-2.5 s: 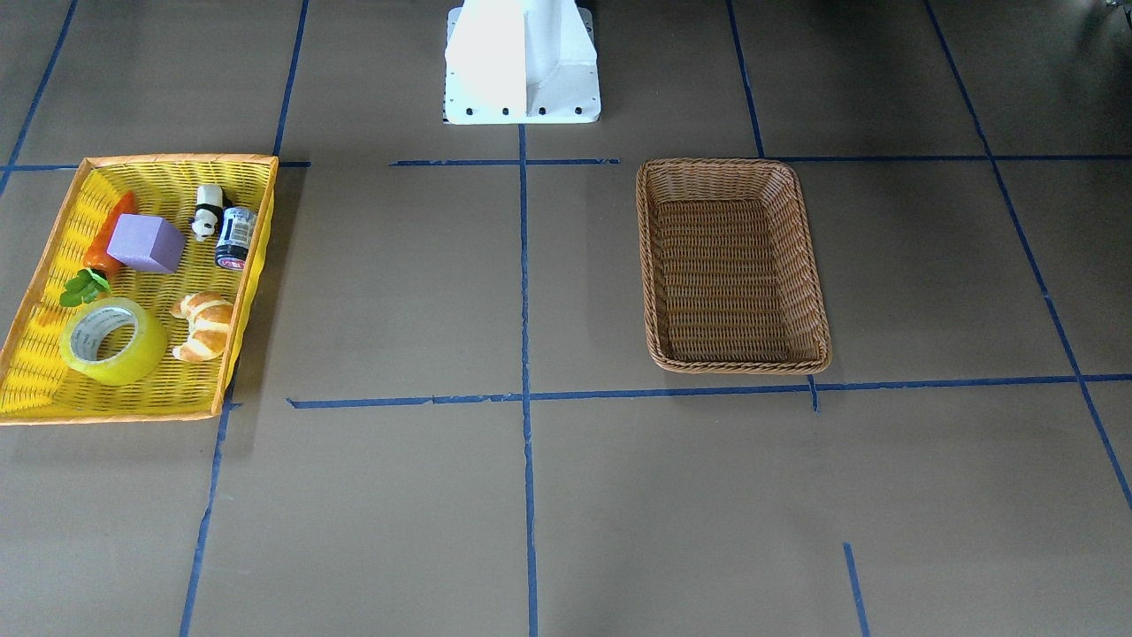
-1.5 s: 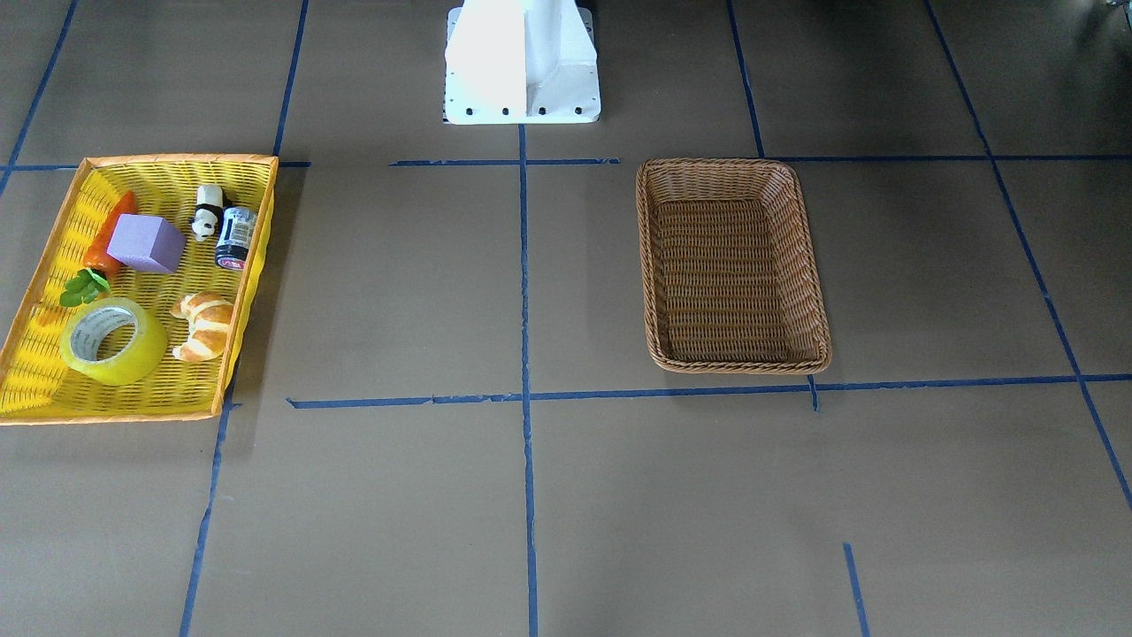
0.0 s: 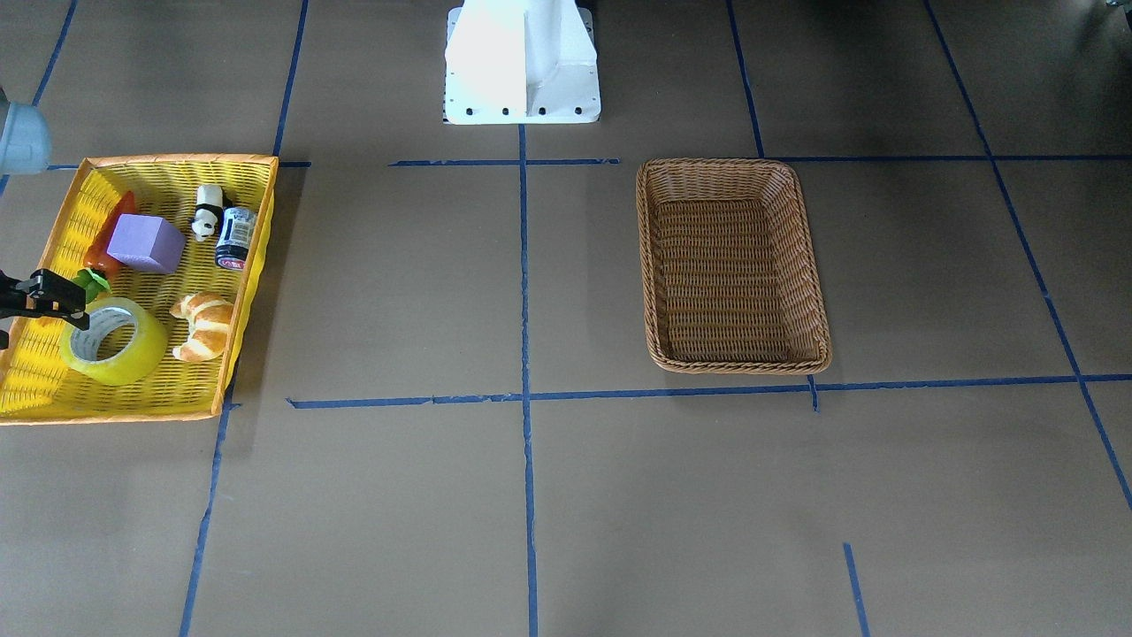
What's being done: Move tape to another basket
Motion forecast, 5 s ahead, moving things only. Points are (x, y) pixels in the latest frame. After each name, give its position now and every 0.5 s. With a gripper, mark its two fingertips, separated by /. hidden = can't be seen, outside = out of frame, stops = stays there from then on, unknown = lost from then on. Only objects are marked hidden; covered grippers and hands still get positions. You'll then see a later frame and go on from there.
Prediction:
yellow tape roll: (113, 341) (113, 342) (112, 345) (110, 349) (96, 350) (67, 349) (90, 343) (131, 336) (249, 263) (316, 181) (340, 99)
robot's left gripper: outside/(1130, 209) outside/(1130, 208) outside/(1130, 208) outside/(1130, 208) outside/(1130, 207) outside outside/(1120, 240) (1054, 264)/(1004, 252) (864, 196)/(832, 169) (689, 80)/(658, 20) outside
robot's right gripper: (84, 324)/(10, 341) (100, 334)/(30, 352) (116, 345)/(51, 361) (100, 352)/(75, 358) (50, 360)/(35, 363) (26, 353)/(11, 356) (62, 351)/(49, 353) (144, 332)/(133, 334) (253, 275)/(242, 279) (307, 202)/(298, 210) (336, 116)/(330, 129)

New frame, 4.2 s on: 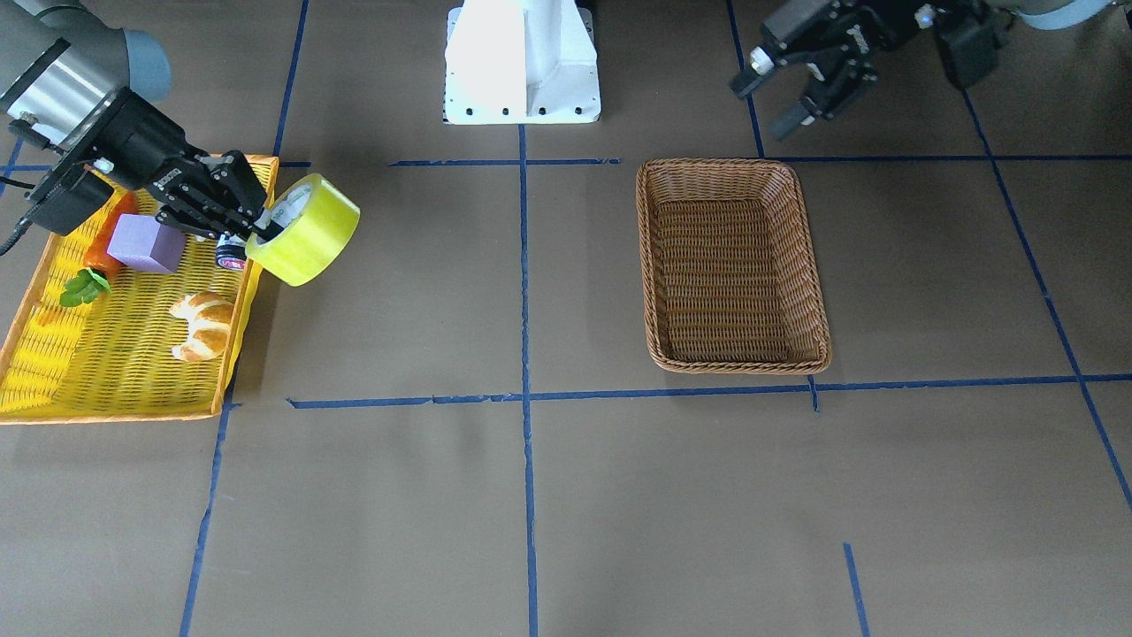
yellow tape roll: (302, 230) (328, 140) hidden hidden hidden hidden hidden hidden hidden hidden hidden
robot's left gripper: (766, 143)/(733, 104) (662, 33)/outside outside outside outside outside outside outside outside outside outside
robot's right gripper: (284, 245)/(274, 250) (319, 163)/(312, 174) (355, 75)/(351, 90) outside/(404, 15) outside outside outside outside outside stops

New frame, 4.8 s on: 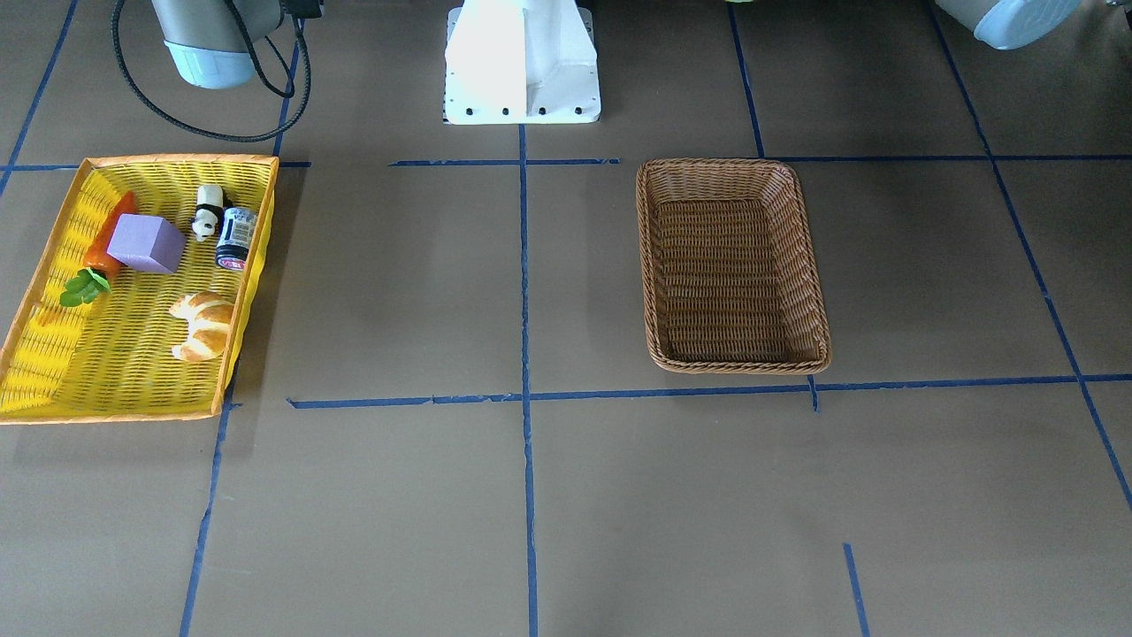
robot's left gripper: outside outside outside outside outside outside outside outside outside outside (549, 86)/(539, 74)
robot's right gripper: outside outside outside outside outside outside outside outside outside/(408, 26) (353, 61)/(318, 114) (294, 186)/(237, 209)

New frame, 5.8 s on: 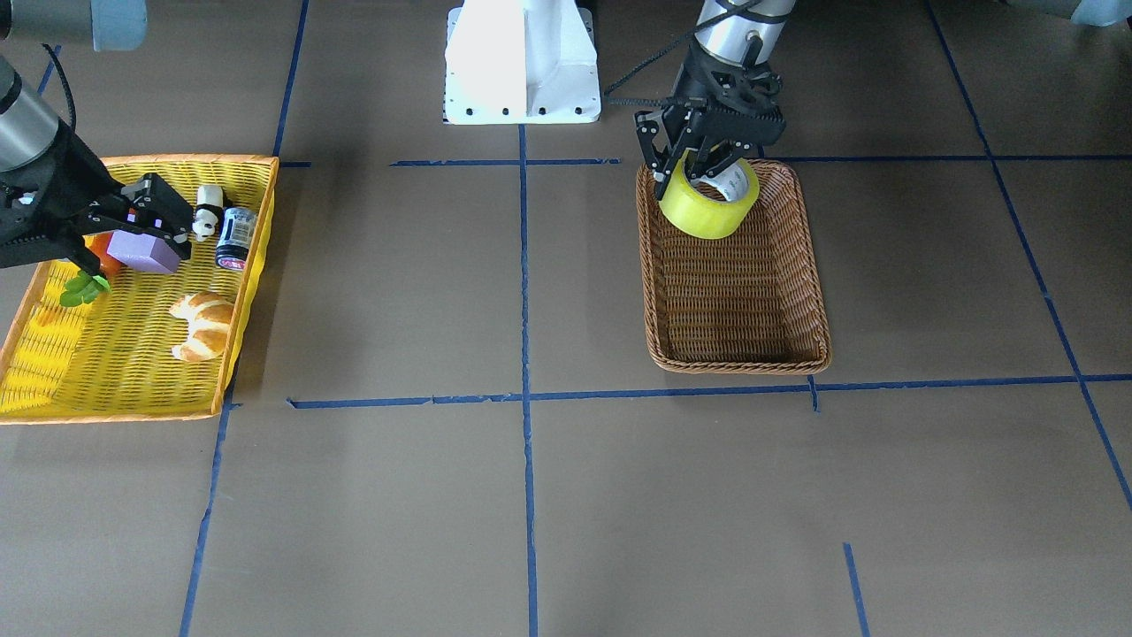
yellow tape roll: (709, 196) (717, 227) (725, 258) (727, 279) (718, 281) stops
robot's left gripper: (667, 207)/(652, 205) (692, 254)/(678, 253) (696, 280)/(683, 280) (702, 290)/(671, 289) (739, 279)/(675, 271) (906, 296)/(833, 280) outside/(1057, 267) outside outside stops
robot's right gripper: (185, 255)/(101, 269) (124, 253)/(34, 271) (118, 252)/(27, 270) (117, 250)/(27, 268) (106, 251)/(15, 269) outside outside outside stops

